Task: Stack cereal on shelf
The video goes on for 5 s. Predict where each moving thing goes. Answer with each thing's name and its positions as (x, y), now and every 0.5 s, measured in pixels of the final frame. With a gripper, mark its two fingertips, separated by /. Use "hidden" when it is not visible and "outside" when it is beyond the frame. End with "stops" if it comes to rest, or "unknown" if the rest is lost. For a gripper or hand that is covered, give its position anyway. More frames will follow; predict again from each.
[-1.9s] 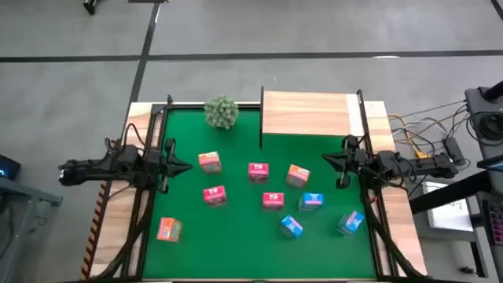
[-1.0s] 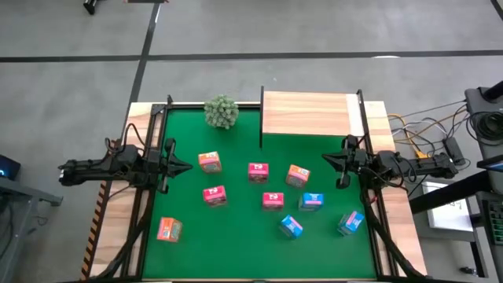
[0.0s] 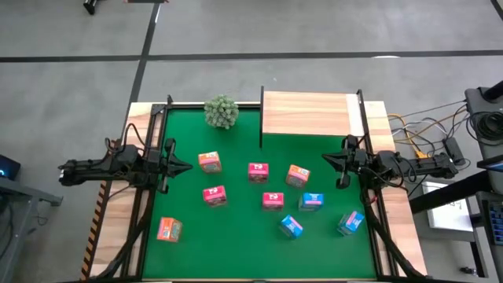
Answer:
robot's left gripper: (193, 167)/(193, 167) (193, 167)/(193, 167) (193, 167)/(193, 167) (193, 167)/(193, 167) (193, 167)/(193, 167) (193, 167)/(193, 167) (193, 167)/(193, 167) (193, 167)/(193, 167) (193, 167)/(193, 167) (193, 167)/(193, 167) (188, 156)/(188, 156)

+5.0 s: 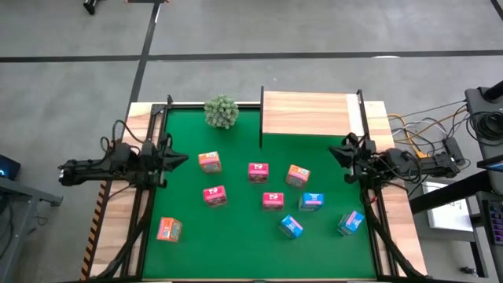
orange cereal box: (297, 176) (297, 176) (297, 176) (297, 176) (297, 176) (297, 176) (297, 176) (297, 176) (297, 176) (292, 169) (284, 146)
robot's left gripper: (188, 156)/(188, 156) (182, 151)/(182, 151) (186, 150)/(186, 150) (188, 149)/(188, 149) (195, 145)/(195, 145) (186, 139)/(186, 139) stops
robot's right gripper: (323, 150)/(323, 150) (315, 141)/(315, 141) (315, 144)/(315, 144) (304, 161)/(304, 161) (300, 165)/(300, 165) (296, 172)/(299, 163) (296, 179)/(300, 162) (296, 182)/(301, 167) (297, 179)/(299, 170) (295, 176)/(297, 170) (288, 143)/(290, 136)

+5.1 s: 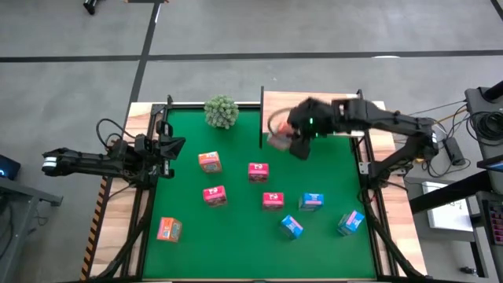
orange cereal box: (282, 136) (287, 109) (286, 105) (287, 105) (287, 105) (287, 105) (287, 105) (286, 103) (284, 101) (282, 99) (280, 97)
robot's right gripper: (288, 133)/(290, 127) (290, 109)/(292, 103) (285, 106)/(289, 97) (286, 102)/(291, 90) (280, 130)/(280, 129) (282, 131)/(283, 131) (285, 125)/(285, 125) (290, 114)/(290, 114) (290, 109)/(290, 109) (286, 109)/(286, 109) (281, 108)/(281, 108)

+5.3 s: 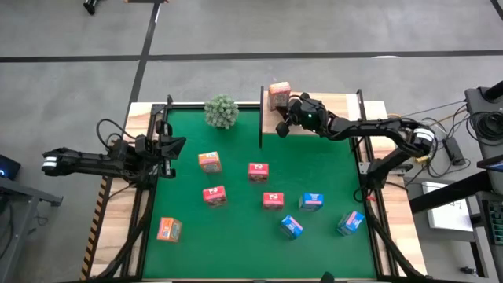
robot's left gripper: (186, 138)/(186, 138) (186, 138)/(186, 138) (186, 138)/(186, 138) (186, 138)/(186, 138) (186, 138)/(186, 138) (191, 139)/(191, 139) (222, 150)/(222, 150) (212, 158)/(212, 161) (208, 149)/(212, 162) (207, 151)/(211, 164) (208, 154)/(211, 162)
robot's right gripper: (276, 107)/(276, 107) (274, 104)/(274, 104) (279, 102)/(279, 102) (279, 100)/(279, 100) (273, 108)/(273, 108) (282, 138)/(282, 138) (296, 141)/(296, 141) (302, 141)/(302, 141) stops

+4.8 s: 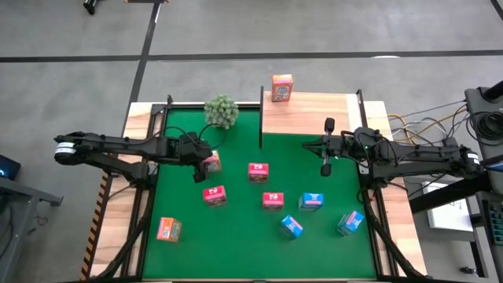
orange cereal box: (210, 162) (210, 159) (225, 151) (252, 134) (274, 117) (278, 112) stops
robot's left gripper: (207, 153)/(211, 164) (209, 154)/(211, 161) (215, 145)/(217, 152) (248, 128)/(249, 137) (271, 109)/(274, 116) (274, 106)/(277, 115) (275, 104)/(279, 116) (272, 101)/(276, 114) (265, 109)/(267, 122) (263, 123)/(263, 128) (266, 110)/(266, 110)

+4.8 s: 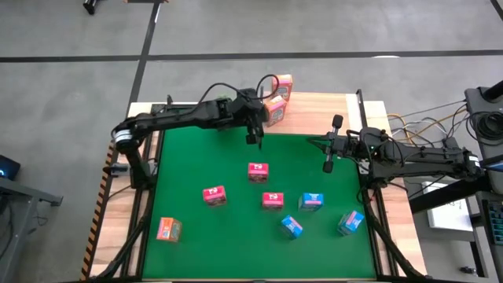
orange cereal box: (275, 111) (278, 108) (281, 106) stops
robot's left gripper: (265, 115)/(265, 116) (268, 107)/(268, 107) (269, 101)/(269, 101) (279, 122)/(279, 122) (281, 110)/(281, 110) (284, 107)/(284, 107) (283, 109)/(283, 109) (266, 96)/(266, 96) (270, 97)/(270, 97) (273, 100)/(273, 100) (281, 112)/(281, 112)

